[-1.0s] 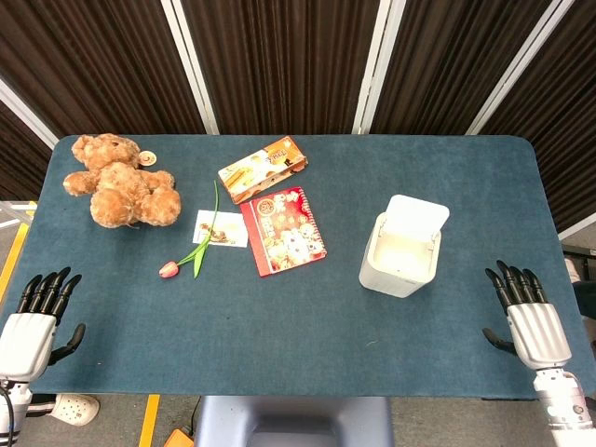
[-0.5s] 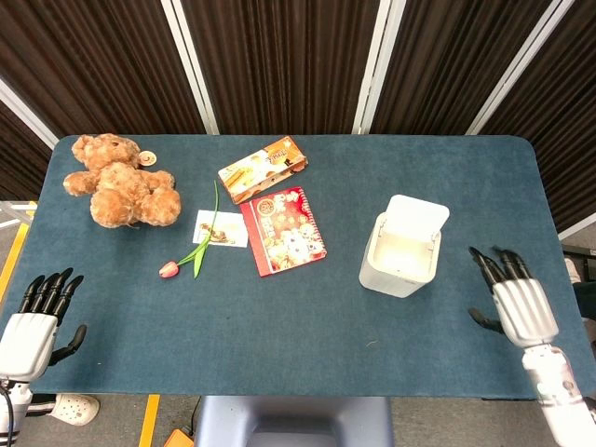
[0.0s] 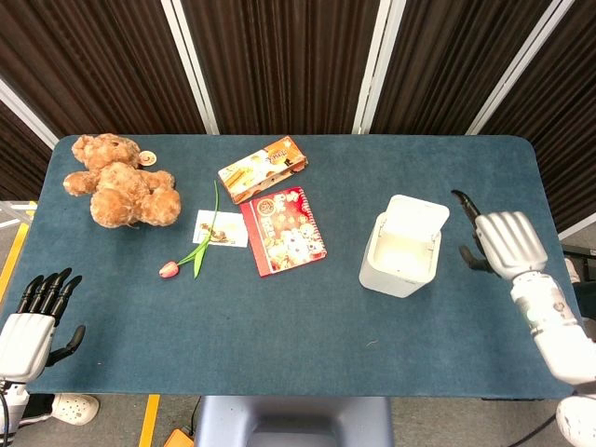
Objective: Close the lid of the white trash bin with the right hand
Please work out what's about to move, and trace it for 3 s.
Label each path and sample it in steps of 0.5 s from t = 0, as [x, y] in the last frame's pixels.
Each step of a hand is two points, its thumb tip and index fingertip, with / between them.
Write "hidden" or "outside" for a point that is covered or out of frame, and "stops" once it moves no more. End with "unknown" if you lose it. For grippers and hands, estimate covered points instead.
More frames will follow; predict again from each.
white trash bin lid: [415, 218] [415, 218] [412, 221] [408, 234] [406, 244] stops
right robot hand: [461, 247]/[453, 191] [432, 231]/[422, 183] [431, 239]/[420, 201] [428, 266]/[413, 231] [424, 288]/[405, 253] [430, 285]/[409, 240] [457, 305]/[445, 253]

